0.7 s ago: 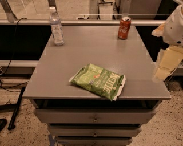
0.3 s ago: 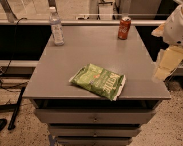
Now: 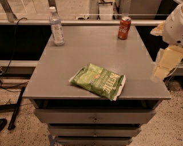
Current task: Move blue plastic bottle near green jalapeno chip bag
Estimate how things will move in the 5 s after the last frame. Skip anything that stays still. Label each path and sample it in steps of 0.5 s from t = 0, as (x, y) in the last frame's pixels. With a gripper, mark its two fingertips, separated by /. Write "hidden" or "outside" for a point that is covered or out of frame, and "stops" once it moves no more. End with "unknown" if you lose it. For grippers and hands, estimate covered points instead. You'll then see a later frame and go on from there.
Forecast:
robot gripper: (154, 80)/(151, 33) (128, 69)/(127, 29) (110, 62)/(112, 26) (97, 56)/(102, 23) (85, 50)/(93, 21) (72, 45)/(81, 20) (60, 39)/(69, 19) (52, 35)/(60, 19) (46, 33)/(54, 19) (44, 31)/(50, 21) (48, 28)/(52, 22)

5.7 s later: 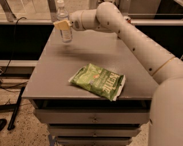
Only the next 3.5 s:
clear plastic water bottle: (64, 23) (75, 31) (85, 39) (91, 45) (89, 46) (88, 47) (87, 47) (86, 47)
robot gripper: (54, 24)/(59, 19) (65, 32)/(69, 26) (75, 41)/(79, 33) (81, 47)/(86, 38) (79, 50)/(84, 40) (77, 52)/(83, 40) (80, 58)/(91, 39) (92, 60)/(107, 37)

